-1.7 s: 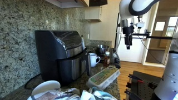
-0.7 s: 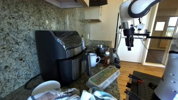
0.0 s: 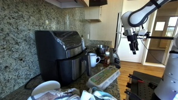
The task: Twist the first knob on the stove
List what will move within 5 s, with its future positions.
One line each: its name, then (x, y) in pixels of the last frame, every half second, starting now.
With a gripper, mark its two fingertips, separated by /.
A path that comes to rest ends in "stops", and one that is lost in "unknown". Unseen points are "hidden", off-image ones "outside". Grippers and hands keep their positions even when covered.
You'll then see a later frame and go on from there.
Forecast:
gripper: (137, 50)/(135, 54) (139, 53)/(137, 57) (141, 54)/(139, 58) (144, 55)/(142, 58) (145, 55)/(142, 59) (144, 56)/(141, 59) (136, 60)/(132, 63) (130, 65)/(127, 68) (127, 65)/(123, 68) (125, 62)/(120, 65) (121, 60)/(118, 63)

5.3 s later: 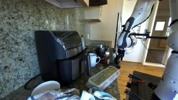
gripper: (121, 60)/(117, 63) (120, 61)/(117, 63) (119, 61)/(118, 63) (119, 61)/(118, 63) (118, 61)/(118, 63) (117, 60)/(117, 62) (118, 60)/(119, 61) (119, 60)/(120, 61) stops

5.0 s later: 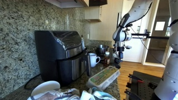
gripper: (120, 60)/(121, 62) (120, 60)/(121, 62) (119, 60)/(120, 62) (118, 59)/(119, 62) (117, 59)/(118, 62) (116, 59)/(118, 62) (116, 59)/(117, 61) (117, 58)/(118, 61) stops

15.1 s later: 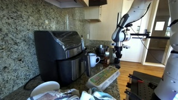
gripper: (118, 61)/(118, 61) (118, 61)/(118, 62) (118, 61)/(118, 62) (118, 61)/(118, 62) (118, 61)/(118, 62) (118, 61)/(118, 62) (118, 61)/(118, 62) (118, 61)/(118, 62) (116, 61)/(117, 62) (113, 60)/(113, 62) (111, 58)/(110, 60)

